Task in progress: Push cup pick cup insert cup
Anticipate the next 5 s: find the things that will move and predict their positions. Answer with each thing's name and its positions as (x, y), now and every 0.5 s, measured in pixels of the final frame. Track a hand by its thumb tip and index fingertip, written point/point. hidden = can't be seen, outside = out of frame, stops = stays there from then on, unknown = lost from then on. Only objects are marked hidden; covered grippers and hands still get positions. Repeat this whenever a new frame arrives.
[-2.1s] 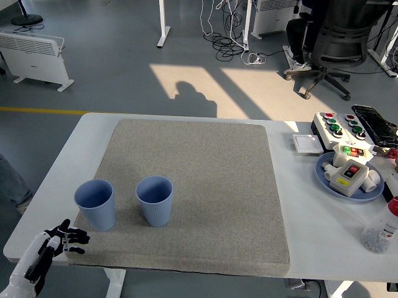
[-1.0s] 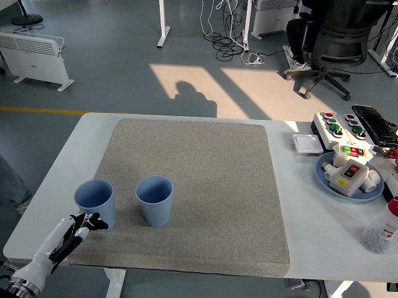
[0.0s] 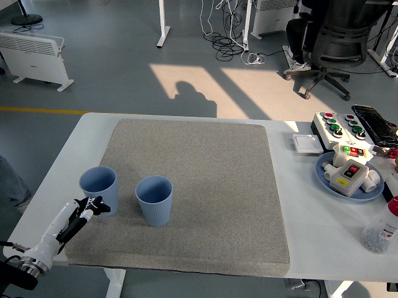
blue ribbed cup: (99, 191) (101, 188) (104, 184) (108, 179) (111, 174) (112, 171) (113, 167) stops
black and white robot hand: (101, 197)/(107, 207) (100, 194)/(107, 204) (105, 190)/(112, 200) (111, 184)/(117, 194) (114, 176)/(121, 186) (115, 172)/(121, 182) (116, 168)/(123, 179) (113, 173)/(119, 184) (108, 165)/(111, 168) (129, 167)/(126, 148) (153, 201)/(160, 160)

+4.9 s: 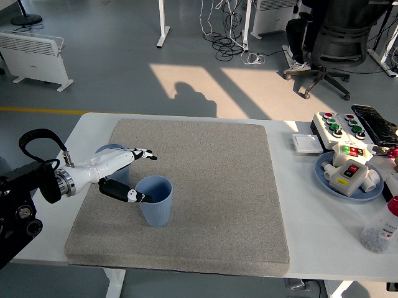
blue ribbed cup: (154, 201) (154, 201) (154, 200) (154, 200) (148, 188) (130, 155) (110, 127) (108, 132) (105, 138) (110, 144) (111, 154)
black and white robot hand: (152, 199)/(156, 158) (160, 210)/(173, 166) (155, 210)/(174, 172) (155, 211)/(173, 177) (149, 199)/(166, 166) (133, 167)/(148, 132) (114, 139)/(127, 103) (112, 143)/(124, 109) (109, 148)/(122, 115) (113, 152)/(125, 118) (111, 152)/(123, 114)

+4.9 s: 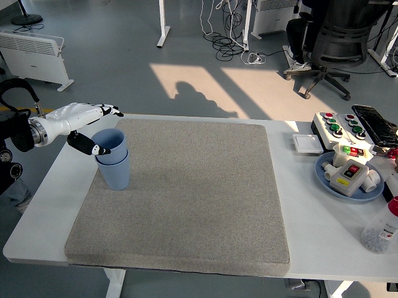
blue ribbed cup: (111, 152) (112, 161) stops
black and white robot hand: (110, 151)/(123, 115) (111, 146)/(119, 108) (104, 104)/(108, 99) (52, 131)/(74, 130) (36, 151)/(61, 148) (36, 157)/(60, 154) (37, 161)/(61, 158) (40, 164)/(62, 161) stops

